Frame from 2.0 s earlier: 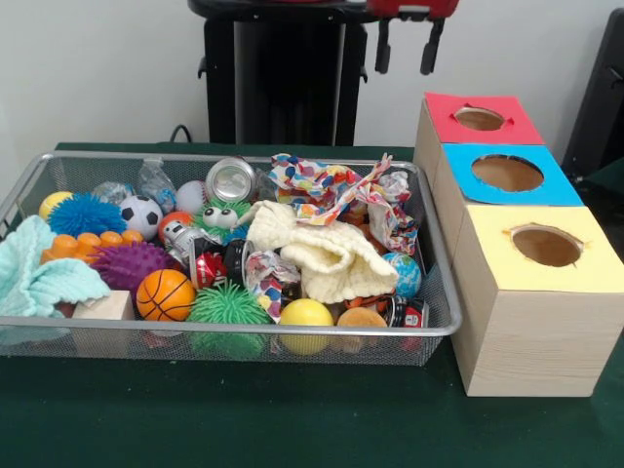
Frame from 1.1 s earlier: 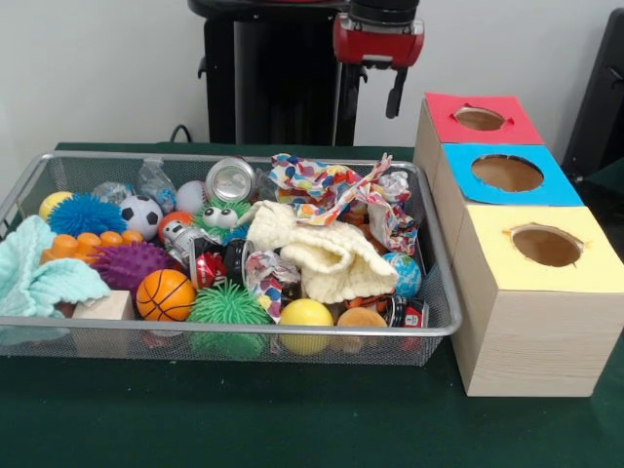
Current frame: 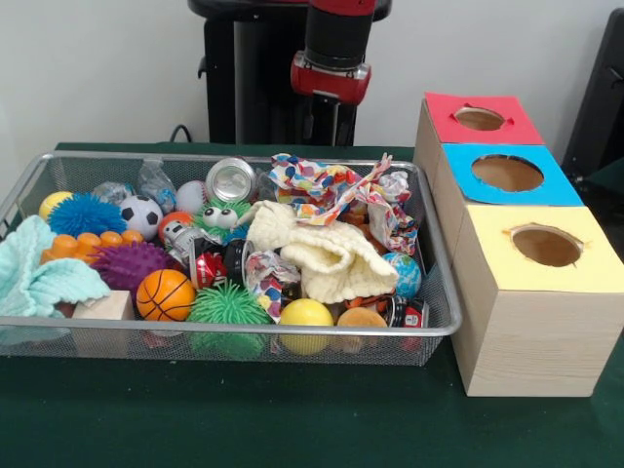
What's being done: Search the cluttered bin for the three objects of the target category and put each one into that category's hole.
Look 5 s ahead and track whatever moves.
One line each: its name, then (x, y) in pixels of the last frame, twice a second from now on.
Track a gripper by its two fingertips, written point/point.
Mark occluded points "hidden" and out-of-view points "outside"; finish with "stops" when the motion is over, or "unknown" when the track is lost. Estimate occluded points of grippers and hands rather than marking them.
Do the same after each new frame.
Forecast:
gripper: (335, 140)/(308, 135) (332, 151)/(307, 144) (335, 151)/(310, 144) (338, 154)/(313, 147) (339, 170)/(312, 162) (337, 174)/(310, 167) (341, 157)/(313, 150) (350, 128)/(321, 120) (342, 142)/(312, 133) (324, 172)/(293, 163) (322, 198)/(292, 190)

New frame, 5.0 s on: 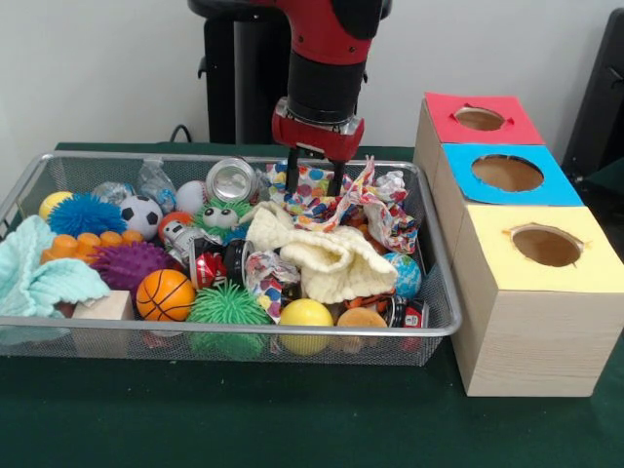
gripper: (322, 198)/(292, 190) (322, 205)/(292, 197) (322, 204)/(292, 197) (325, 203)/(295, 195) (326, 202)/(295, 195) (312, 199)/(312, 199) (312, 199)/(312, 199) (327, 203)/(297, 196) (326, 207)/(295, 200) (323, 225)/(293, 218) (307, 223)/(307, 223)

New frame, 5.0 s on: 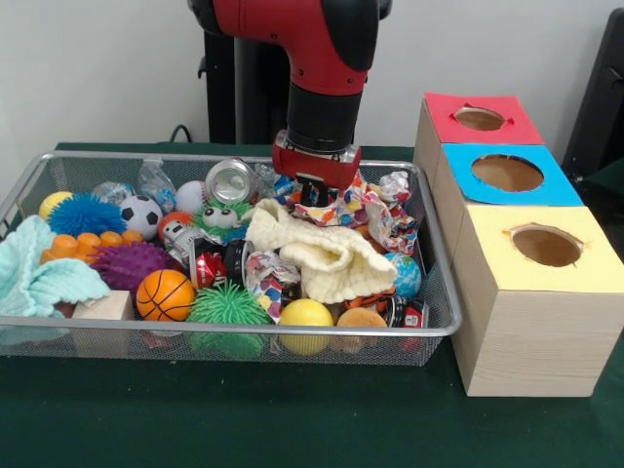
polka-dot crumpled paper: (321, 200) (321, 200) (357, 158) (372, 99) (382, 79) (437, 77) (468, 83) (472, 94) (447, 97) (398, 104) (349, 138)
dark blue toy block: hidden hidden hidden (356, 121) (367, 107) (421, 105) (451, 110) (454, 118) (429, 120) (381, 129) (330, 162)
gripper: (307, 223)/(307, 223) (307, 221)/(307, 221) (336, 159)/(336, 159) (347, 104)/(347, 104) (366, 87)/(366, 87) (418, 85)/(418, 85) (443, 93)/(443, 93) (447, 103)/(447, 103) (420, 103)/(420, 103) (372, 110)/(372, 110) (309, 141)/(308, 141)

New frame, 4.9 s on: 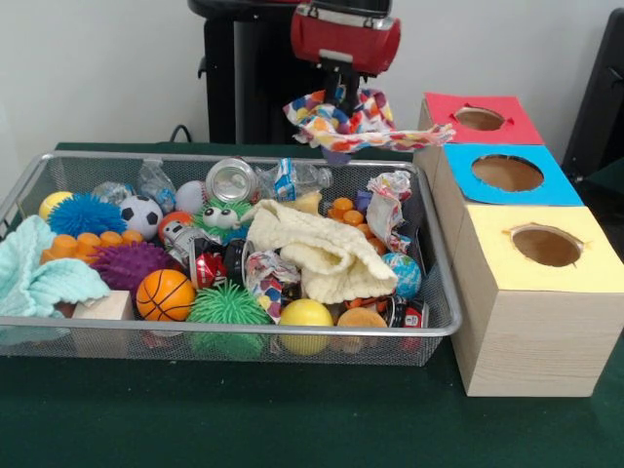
polka-dot crumpled paper: (353, 123) (333, 201) (334, 211) (335, 211) (336, 208) (339, 194) (339, 208) stops
dark blue toy block: (337, 149) (300, 211) (299, 220) stops
gripper: (325, 131)/(325, 131) (322, 152)/(287, 144) (329, 153)/(294, 144) (341, 163)/(307, 155) (338, 189)/(306, 181) (345, 175)/(314, 167) (353, 155)/(323, 147) (348, 131)/(316, 123) (346, 144)/(314, 135) (343, 166)/(310, 157) (338, 184)/(305, 175)

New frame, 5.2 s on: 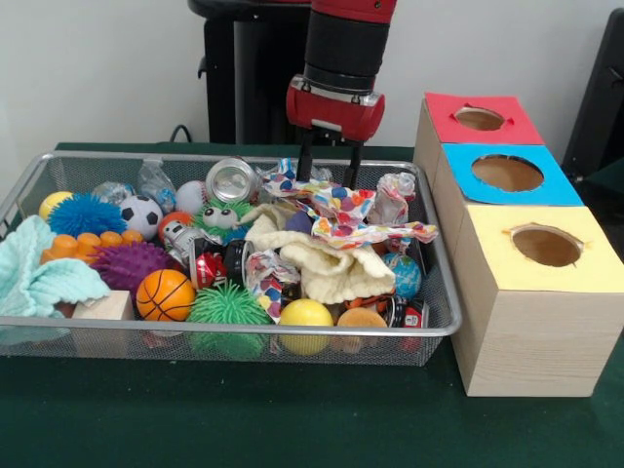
polka-dot crumpled paper: (339, 209) (341, 214) (341, 217) (340, 224) (344, 227) (362, 214) (394, 168) (412, 122) (427, 104) (461, 92) (464, 114)
dark blue toy block: (302, 220) (303, 222) (303, 223) hidden hidden hidden (317, 225) stops
gripper: (338, 182)/(306, 173) (336, 198)/(304, 190) (338, 207)/(306, 199) (337, 217)/(305, 209) (330, 226)/(303, 219) (317, 222)/(317, 222) (347, 176)/(347, 176) (379, 98)/(379, 98) (380, 80)/(380, 80) (409, 57)/(409, 57) (443, 57)/(443, 57)

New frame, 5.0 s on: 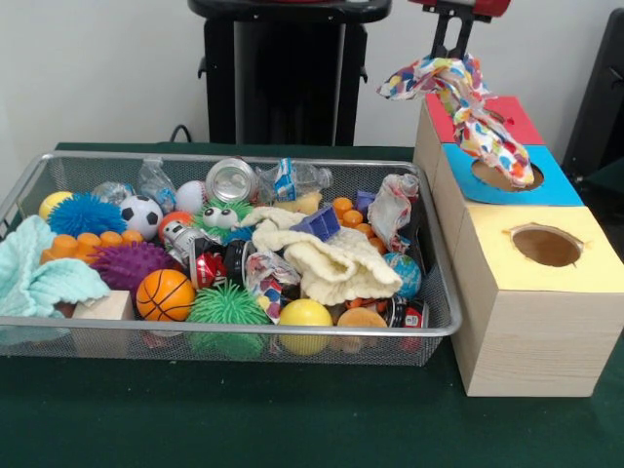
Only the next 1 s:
polka-dot crumpled paper: (463, 117) (448, 131) (472, 132)
gripper: (430, 84)/(430, 84) (417, 92)/(417, 92) (447, 90)/(447, 90)

